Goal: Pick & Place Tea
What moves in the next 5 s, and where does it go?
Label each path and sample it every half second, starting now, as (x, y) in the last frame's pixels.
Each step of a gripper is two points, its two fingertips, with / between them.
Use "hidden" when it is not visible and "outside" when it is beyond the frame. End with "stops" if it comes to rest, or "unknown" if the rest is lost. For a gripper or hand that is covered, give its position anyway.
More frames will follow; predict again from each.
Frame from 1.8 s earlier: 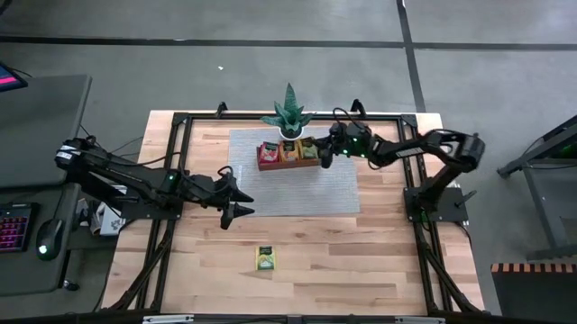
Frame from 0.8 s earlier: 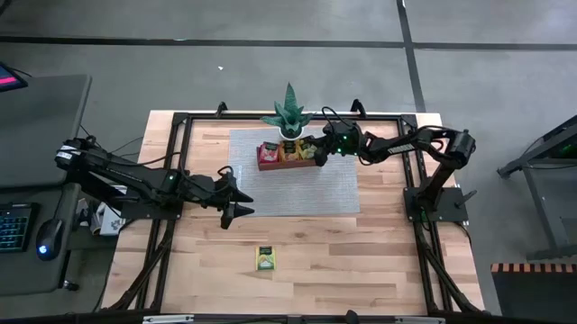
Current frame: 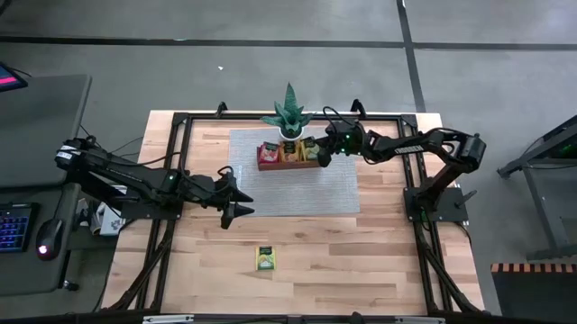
robot's left gripper: (253, 201)/(254, 211) (253, 201)/(255, 211) (253, 200)/(255, 210) (253, 200)/(255, 210) (253, 201)/(254, 210) (250, 209)/(252, 219) (249, 236)/(252, 245) (262, 259)/(265, 269) stops
robot's right gripper: (314, 142)/(314, 142) (313, 140)/(313, 140) (312, 142)/(312, 142) (312, 144)/(313, 142) (311, 141)/(315, 136) (306, 168)/(308, 161) (304, 197)/(307, 188) (298, 221)/(299, 212) (297, 226)/(298, 217) (297, 229)/(298, 220) (282, 249)/(283, 242)

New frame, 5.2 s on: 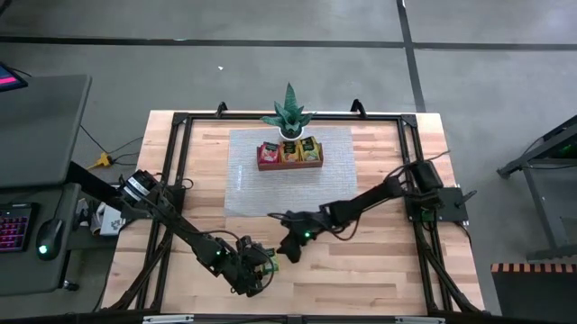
yellow-green tea bag: (269, 260) (269, 258) (269, 257) (269, 257) (269, 257) (269, 257) (268, 256) (268, 256) (269, 255) (280, 238) (288, 225)
robot's left gripper: (261, 260)/(264, 272) (261, 256)/(264, 268) (262, 254)/(264, 267) (262, 254)/(265, 266) (263, 254)/(265, 266) (262, 255)/(264, 267) (262, 256)/(264, 268) (262, 256)/(264, 268) (261, 257)/(263, 270) (254, 248)/(256, 261) (251, 237)/(254, 249)
robot's right gripper: (277, 254)/(281, 246) (277, 246)/(283, 241) (275, 248)/(282, 244) (276, 252)/(283, 248) (273, 256)/(279, 251) (266, 259)/(272, 252) (267, 248)/(273, 242) (271, 247)/(273, 244) (273, 247)/(273, 247) (285, 234)/(285, 234) (292, 206)/(293, 206)

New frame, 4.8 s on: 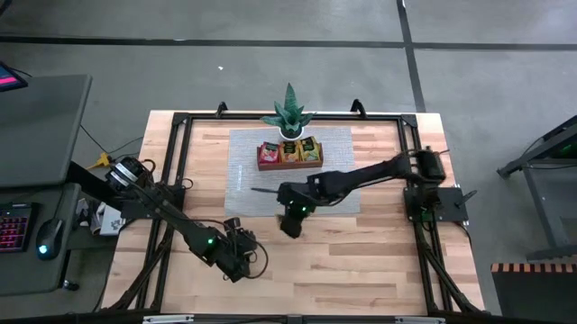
yellow-green tea bag: (288, 225) hidden hidden (307, 158) (311, 148) stops
robot's left gripper: (251, 240)/(253, 253) (254, 230)/(257, 242) (243, 210)/(244, 220) (229, 192)/(226, 200) (222, 186)/(217, 194) (221, 186)/(214, 193) (221, 186)/(214, 193) (221, 188)/(215, 195) (221, 191)/(214, 198) (222, 187)/(218, 194) (224, 178)/(222, 185)
robot's right gripper: (286, 222)/(286, 222) (311, 174)/(311, 174) (318, 150)/(318, 150) (309, 156)/(309, 156) (316, 144)/(316, 144) (315, 145)/(315, 145) (313, 152)/(313, 152) (312, 152)/(312, 152) (312, 155)/(313, 149) (321, 150)/(323, 142) (350, 145)/(350, 145)

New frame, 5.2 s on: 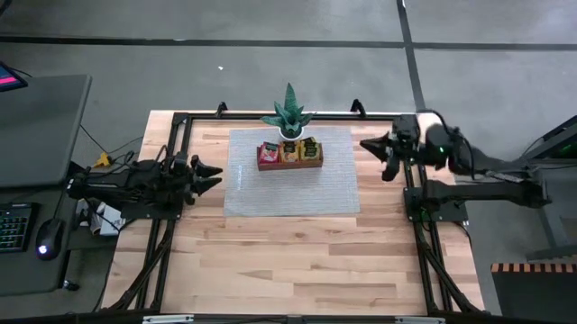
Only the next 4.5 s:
robot's left gripper: (223, 172)/(222, 180) (224, 180)/(222, 192) (228, 180)/(227, 191) stops
robot's right gripper: (358, 143)/(358, 143) (372, 143)/(372, 143) (384, 140)/(384, 140) (369, 151)/(369, 151) (354, 169)/(354, 169) (365, 169)/(365, 169) (362, 176)/(362, 176) stops

